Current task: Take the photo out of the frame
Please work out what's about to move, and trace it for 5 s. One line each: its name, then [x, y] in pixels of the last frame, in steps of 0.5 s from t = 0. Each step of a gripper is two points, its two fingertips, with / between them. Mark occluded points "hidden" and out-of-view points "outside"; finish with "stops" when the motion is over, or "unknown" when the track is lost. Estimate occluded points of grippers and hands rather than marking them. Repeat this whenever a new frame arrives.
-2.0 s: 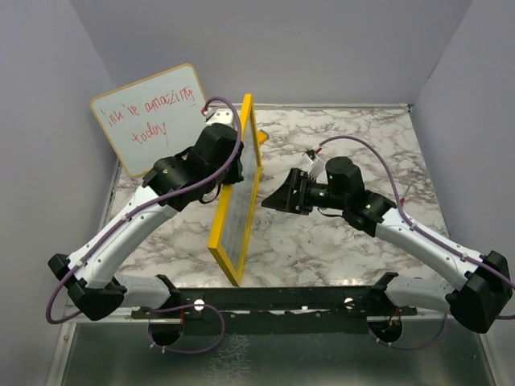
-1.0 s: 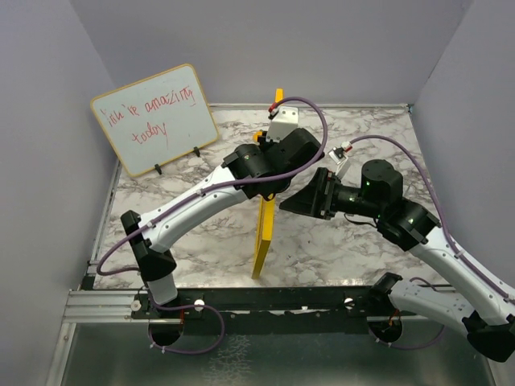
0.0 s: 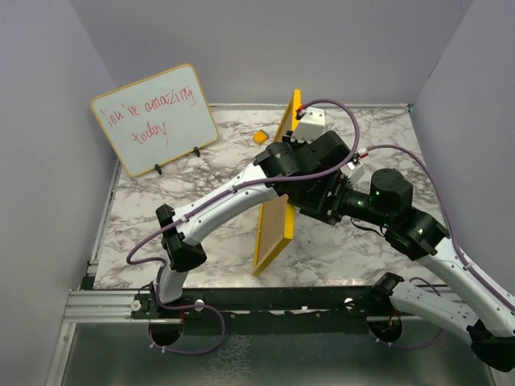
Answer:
yellow wooden picture frame: [278, 185] [281, 185] [282, 185] [283, 184] [285, 185] [286, 186] [285, 189] [280, 195] [278, 201] [278, 205] [277, 209]
robot's left gripper: [286, 157]/[292, 158] [291, 158]/[297, 159] [294, 158]/[300, 159] [299, 158]/[305, 158] [301, 155]/[308, 156] [306, 155]/[312, 156] [304, 156]/[322, 156] [284, 158]/[308, 158] [206, 195]/[234, 189] [199, 206]/[225, 198] [203, 206]/[229, 200]
robot's right gripper: [290, 200]/[300, 209] [288, 195]/[297, 204] [290, 194]/[298, 203] [296, 194]/[300, 199] [299, 191]/[302, 194] [302, 189]/[305, 193] [306, 198]/[310, 201] [307, 217]/[311, 220] [308, 236]/[310, 238] [308, 242]/[311, 245] [307, 237]/[317, 249]

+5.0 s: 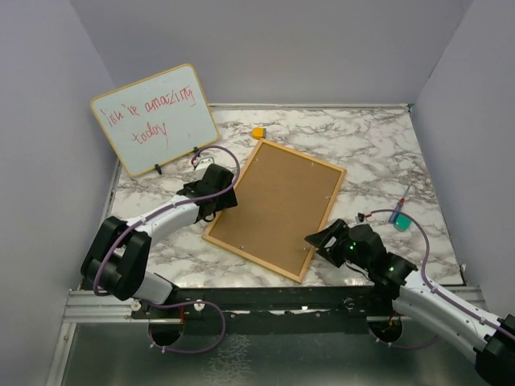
yellow wooden picture frame: [277, 209] [277, 209] [277, 209] [278, 209] [282, 208] [282, 210] [278, 211] [278, 211] [275, 211] [273, 217] [276, 221]
robot's left gripper: [203, 206]/[229, 199] [207, 210]/[233, 205] [212, 215]/[236, 211] [215, 217]/[238, 214] [225, 227]/[246, 226] [228, 245]/[250, 244] [220, 237]/[247, 234] [199, 205]/[226, 200] [216, 215]/[239, 211] [223, 224]/[239, 221] [225, 232]/[243, 228]
robot's right gripper: [307, 238]/[317, 249] [318, 226]/[337, 240] [304, 210]/[328, 220] [323, 214]/[344, 229] [312, 206]/[333, 218] [308, 203]/[329, 210] [313, 206]/[335, 216] [315, 207]/[337, 217] [310, 212]/[328, 222] [308, 216]/[324, 225] [311, 224]/[328, 233]

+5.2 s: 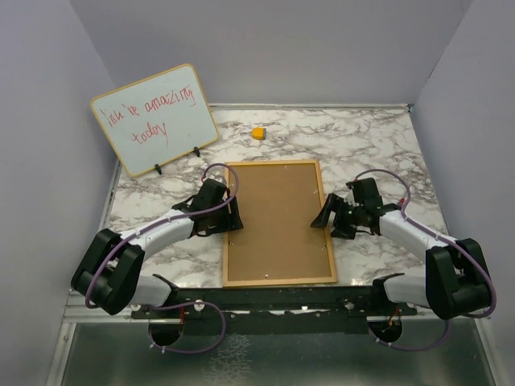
robot's left gripper: [226, 230]/[243, 227] [225, 230]/[244, 227] [222, 232]/[243, 229] [224, 232]/[242, 229] [219, 233]/[243, 228] [199, 219]/[226, 213] [193, 215]/[220, 209] [191, 215]/[219, 211] [191, 215]/[219, 211] [191, 218]/[219, 215] [191, 219]/[219, 215]
robot's right gripper: [311, 225]/[329, 235] [310, 224]/[328, 234] [309, 224]/[330, 236] [307, 224]/[327, 235] [313, 220]/[334, 232] [338, 203]/[362, 218] [376, 194]/[400, 215] [397, 182]/[414, 202] [394, 182]/[412, 200] [389, 192]/[407, 206] [388, 195]/[404, 208]

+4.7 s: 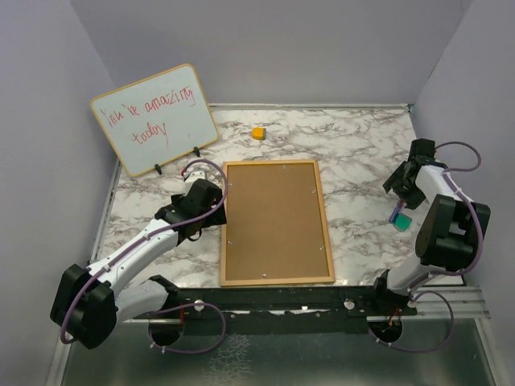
blue and red screwdriver: [399, 206] [399, 206] [397, 203] [393, 199] [371, 198] [353, 197] [351, 198] [350, 198] stops
robot's left gripper: [191, 219]/[219, 215] [191, 219]/[219, 215] [191, 219]/[219, 215] [191, 218]/[219, 215] [189, 215]/[217, 211] [189, 215]/[217, 211] [188, 215]/[216, 211] [187, 215]/[216, 211] [187, 215]/[216, 211] [184, 213]/[213, 208] [178, 210]/[207, 203]
robot's right gripper: [389, 193]/[406, 206] [387, 197]/[403, 210] [380, 199]/[394, 209] [382, 200]/[392, 207] [374, 199]/[377, 201] [347, 204]/[351, 205] [339, 210]/[356, 216] [333, 201]/[353, 211] [338, 206]/[351, 212] stops

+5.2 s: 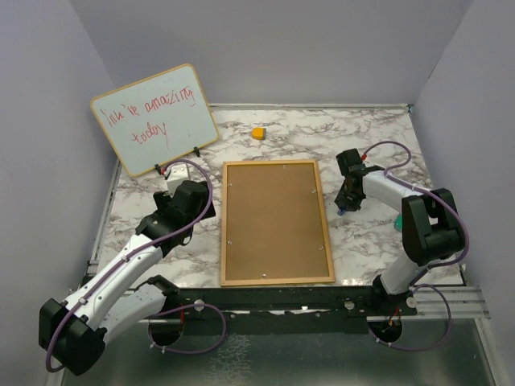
blue and red screwdriver: [347, 198] [347, 198] [340, 183] [316, 195] [301, 203] [286, 214] [282, 216] [279, 217] [275, 213] [271, 207] [270, 204]
robot's left gripper: [177, 210]/[206, 203] [177, 210]/[206, 204] [179, 211]/[208, 204] [193, 206]/[221, 200] [235, 191]/[257, 192] [261, 180]/[272, 185] [267, 183]/[272, 190] [270, 186]/[270, 187] [268, 185]/[268, 185] [261, 180]/[261, 180] [256, 180]/[256, 180]
robot's right gripper: [342, 207]/[348, 209] [344, 207]/[347, 208] [336, 194]/[339, 194] [310, 207]/[312, 207] [304, 220]/[304, 219] [293, 230]/[292, 229] [289, 231]/[288, 230] [287, 232]/[285, 231] [283, 227]/[280, 224] [275, 220]/[283, 209] [275, 217]/[282, 209]

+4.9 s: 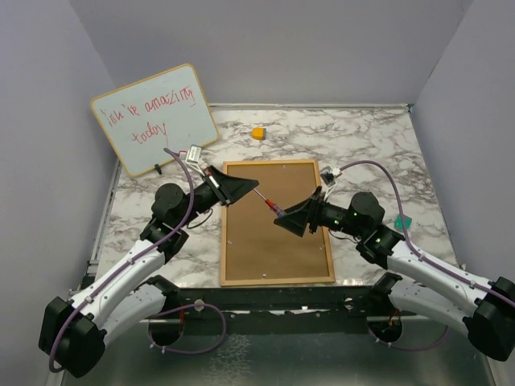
blue and red screwdriver: [270, 205] [270, 201] [269, 198] [269, 204] [270, 213] [271, 229] [272, 234] [267, 231] [265, 233] stops
robot's left gripper: [257, 180]/[257, 180] [253, 176]/[253, 176] [252, 177]/[252, 177] [252, 178]/[253, 175] [241, 171]/[258, 169] [254, 203]/[264, 215] [257, 216]/[262, 229] [254, 229]/[257, 237] [253, 236]/[254, 239] stops
robot's right gripper: [275, 220]/[282, 211] [276, 212]/[280, 206] [276, 209]/[278, 205] [279, 207]/[279, 206] [280, 213]/[281, 211] [288, 234]/[288, 231] [288, 236]/[288, 233] [283, 233]/[283, 230] [279, 234]/[279, 231] stops

